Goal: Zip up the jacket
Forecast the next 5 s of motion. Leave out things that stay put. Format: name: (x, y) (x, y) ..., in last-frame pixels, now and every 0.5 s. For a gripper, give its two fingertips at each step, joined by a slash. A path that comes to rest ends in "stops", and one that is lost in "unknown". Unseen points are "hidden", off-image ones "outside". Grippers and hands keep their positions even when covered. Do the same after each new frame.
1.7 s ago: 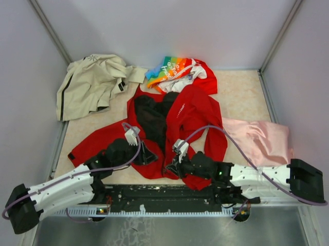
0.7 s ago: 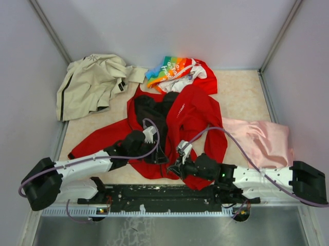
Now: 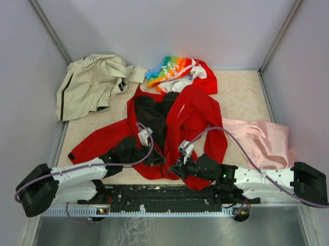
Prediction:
robot's left gripper: (166, 160)/(166, 160) (165, 157)/(165, 157) (166, 158)/(166, 158) (167, 159)/(167, 159) (166, 160)/(166, 160) (162, 157)/(163, 161) (161, 161)/(163, 164) (166, 165)/(168, 167) (169, 164)/(170, 165) stops
robot's right gripper: (168, 168)/(168, 168) (168, 166)/(168, 166) (166, 167)/(169, 163) (163, 167)/(166, 162) (163, 167)/(163, 167) (165, 163)/(165, 163) (169, 154)/(169, 154) stops

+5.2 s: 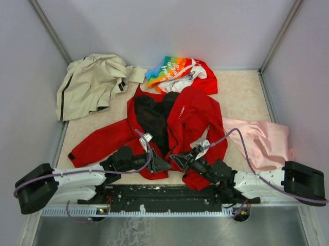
robot's left gripper: (171, 165)/(172, 166) (171, 164)/(171, 164) (172, 167)/(172, 167) (166, 168)/(169, 169) (155, 167)/(160, 168) (157, 169)/(165, 171) (161, 167)/(169, 169) (144, 167)/(146, 168) (140, 164)/(148, 165) (147, 168)/(158, 171) (152, 168)/(163, 171)

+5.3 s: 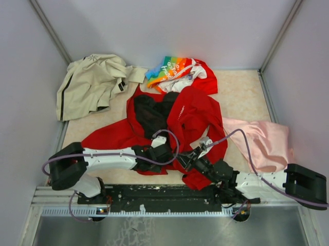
robot's left gripper: (153, 167)/(158, 168) (148, 165)/(148, 165) (148, 161)/(148, 161) (150, 162)/(150, 162) (151, 163)/(151, 163) (151, 163)/(151, 163) (152, 164)/(152, 164) (152, 165)/(152, 165) (142, 174)/(143, 174) (139, 169)/(146, 171) (148, 170)/(154, 170)
robot's right gripper: (174, 153)/(174, 153) (173, 155)/(173, 155) (166, 163)/(166, 163) (163, 165)/(163, 165) (162, 165)/(162, 165) (162, 166)/(162, 166) (161, 166)/(161, 166) (163, 164)/(163, 164) (172, 158)/(172, 158) (174, 157)/(174, 157) (175, 157)/(175, 157)

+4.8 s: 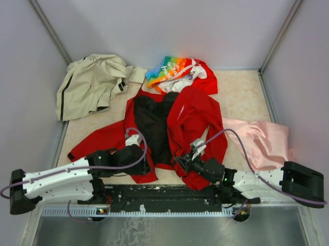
robot's left gripper: (144, 169)/(151, 169) (148, 171)/(152, 171) (151, 169)/(160, 170) (153, 168)/(164, 169) (154, 171)/(165, 173) (156, 173)/(159, 173) (152, 171)/(152, 171) (148, 165)/(148, 165) (153, 163)/(153, 163) (155, 163)/(155, 163) (155, 164)/(155, 164)
robot's right gripper: (175, 156)/(175, 156) (177, 158)/(177, 158) (176, 158)/(176, 158) (177, 158)/(177, 158) (177, 158)/(177, 158) (177, 158)/(177, 158) (175, 159)/(175, 159) (170, 164)/(170, 164) (166, 166)/(166, 166) stops

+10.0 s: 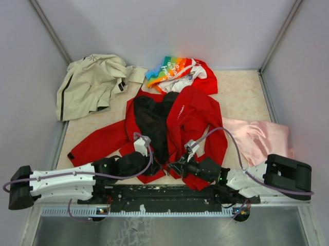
robot's left gripper: (155, 164)/(161, 166) (161, 154)/(168, 156) (167, 158)/(172, 160) (172, 160)/(173, 160) (172, 158)/(172, 158) (172, 159)/(172, 159) (171, 160)/(171, 160) (169, 160)/(171, 161) (170, 162)/(172, 163) (171, 163)/(171, 163) (169, 163)/(169, 163)

